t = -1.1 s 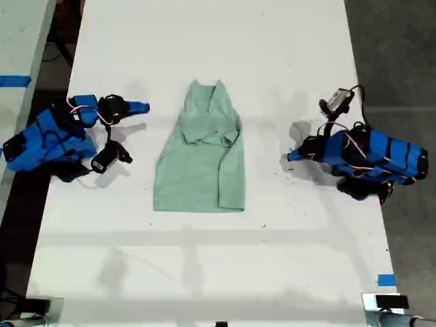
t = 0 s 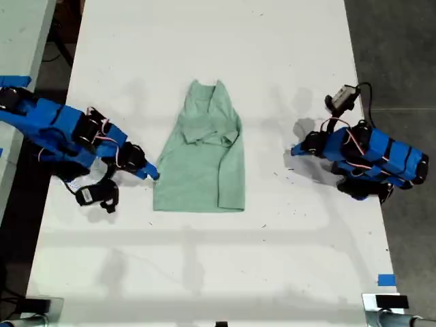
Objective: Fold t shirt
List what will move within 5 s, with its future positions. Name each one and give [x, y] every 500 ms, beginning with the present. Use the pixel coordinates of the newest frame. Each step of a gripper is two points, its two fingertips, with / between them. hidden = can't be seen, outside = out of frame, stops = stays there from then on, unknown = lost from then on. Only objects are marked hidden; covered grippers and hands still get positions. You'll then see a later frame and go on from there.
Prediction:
robot's left gripper: [152, 179]/[158, 179] [157, 191]/[170, 193] [161, 188]/[162, 188] [164, 185]/[165, 185] [195, 189]/[196, 189] [204, 191]/[215, 195] [181, 135]/[185, 135] [166, 130]/[167, 130] [150, 112]/[150, 112] stops

